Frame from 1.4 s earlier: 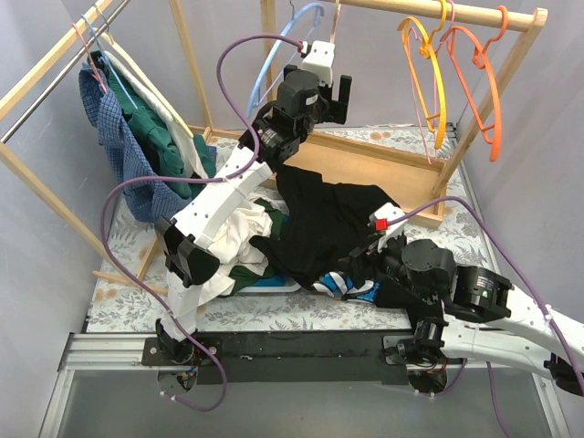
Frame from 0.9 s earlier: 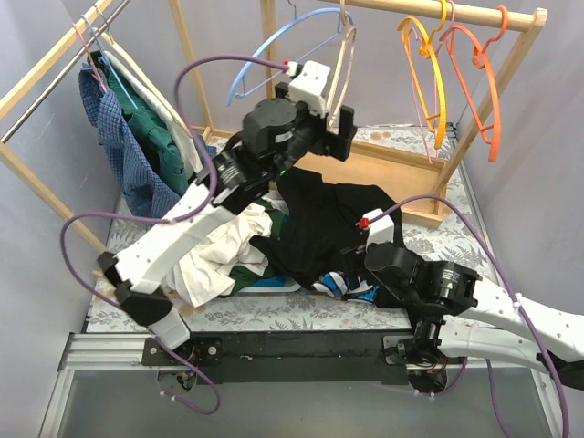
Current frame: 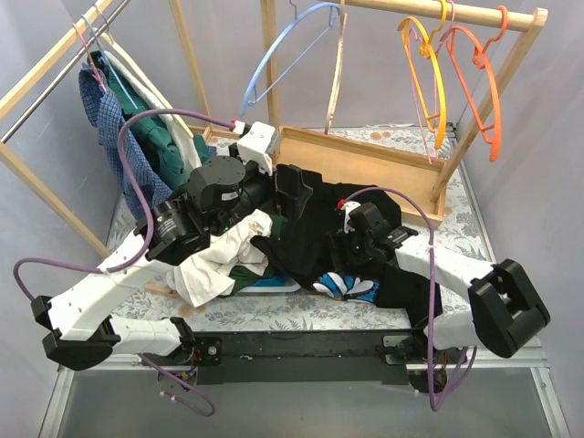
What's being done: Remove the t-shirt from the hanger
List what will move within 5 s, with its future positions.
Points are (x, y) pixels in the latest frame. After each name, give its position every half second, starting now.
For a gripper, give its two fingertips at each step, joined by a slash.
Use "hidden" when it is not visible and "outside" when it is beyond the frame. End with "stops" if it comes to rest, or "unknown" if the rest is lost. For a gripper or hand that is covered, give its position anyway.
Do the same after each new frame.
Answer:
black t-shirt with blue print: (341, 241) (342, 240) (346, 241) (329, 211) (283, 205) (256, 217) (216, 282) (223, 263) (229, 253) (233, 260) (237, 259)
robot's left gripper: (273, 174)/(311, 189) (260, 177)/(299, 192) (245, 178)/(284, 192) (215, 182)/(257, 189) (188, 187)/(231, 185) (157, 184)/(201, 177) (136, 182)/(180, 171) (144, 182)/(188, 173) (151, 183)/(195, 176) (204, 208)/(244, 216) (220, 230)/(256, 239)
robot's right gripper: (329, 264)/(354, 255) (328, 263)/(353, 254) (348, 253)/(348, 253) (343, 192)/(343, 192) (285, 158)/(285, 158) (249, 177)/(249, 177) (207, 240)/(207, 240) (227, 206)/(227, 206) (254, 193)/(254, 193) (255, 217)/(255, 217) (250, 229)/(255, 225)

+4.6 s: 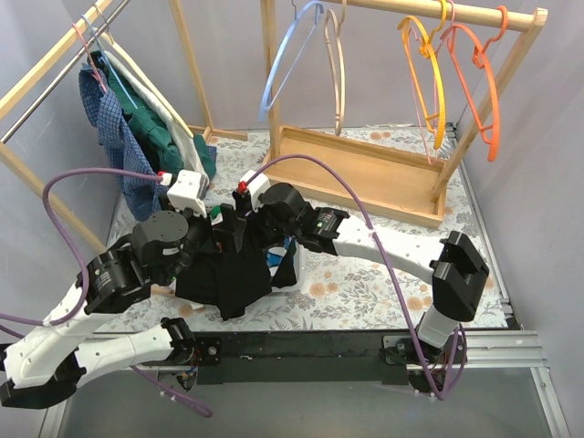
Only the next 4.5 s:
black t-shirt with blue print: (234, 261) (238, 258) (241, 257) (244, 256) (248, 247) (253, 236) (253, 239) stops
white laundry basket with clothes: (237, 247) (237, 247) (237, 247) (237, 247) (237, 243) (239, 237) stops
robot's left gripper: (205, 211)/(244, 219) (224, 234)/(259, 243) (240, 240)/(271, 251) (256, 242)/(287, 251) (256, 231)/(287, 227) (268, 233)/(290, 227) (258, 232)/(288, 228) (232, 215)/(267, 214) (213, 205)/(250, 204) (208, 205)/(245, 204)
robot's right gripper: (254, 221)/(254, 221) (248, 231)/(257, 224) (252, 229)/(277, 211) (299, 220)/(330, 207) (328, 223)/(360, 213) (333, 233)/(365, 224) (333, 234)/(366, 225) (340, 242)/(373, 234) (358, 251)/(390, 247) (363, 253)/(396, 249)

